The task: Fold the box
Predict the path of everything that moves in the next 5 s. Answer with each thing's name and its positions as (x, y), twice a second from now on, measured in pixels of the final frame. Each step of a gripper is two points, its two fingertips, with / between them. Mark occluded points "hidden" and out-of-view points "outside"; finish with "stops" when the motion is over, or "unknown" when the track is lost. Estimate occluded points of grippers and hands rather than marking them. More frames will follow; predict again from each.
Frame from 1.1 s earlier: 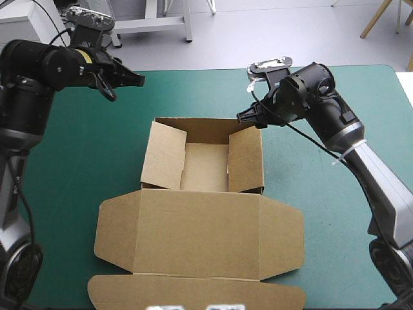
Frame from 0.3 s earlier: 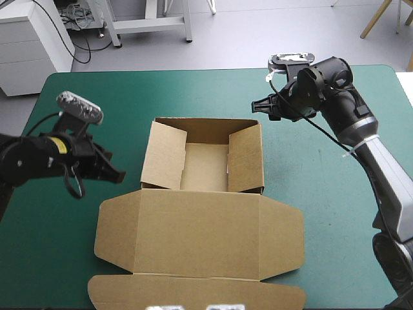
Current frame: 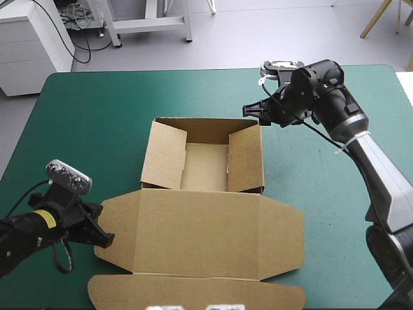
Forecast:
brown cardboard box: (200, 220) (200, 220) (200, 220) (201, 220) (200, 218) (201, 217) (201, 217) (201, 217) (201, 217) (204, 220) (246, 211)
left gripper: (98, 206)/(101, 209) (94, 244)/(97, 246) stops
right gripper: (263, 124)/(284, 125) (253, 155)/(272, 155) (249, 164)/(267, 163) (250, 169)/(266, 165) (250, 168)/(267, 165) (250, 167)/(267, 165) (250, 161)/(268, 158) (250, 157)/(269, 154) (253, 157)/(265, 155) (256, 158)/(262, 157) outside

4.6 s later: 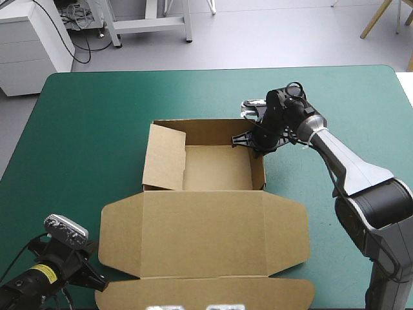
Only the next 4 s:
brown cardboard box: (205, 220) (253, 209) (301, 198) (349, 187) (351, 187) (347, 187) stops
right gripper: (257, 158)/(262, 157) outside outside outside outside outside outside (372, 231)/(391, 230) (352, 244)/(382, 241)

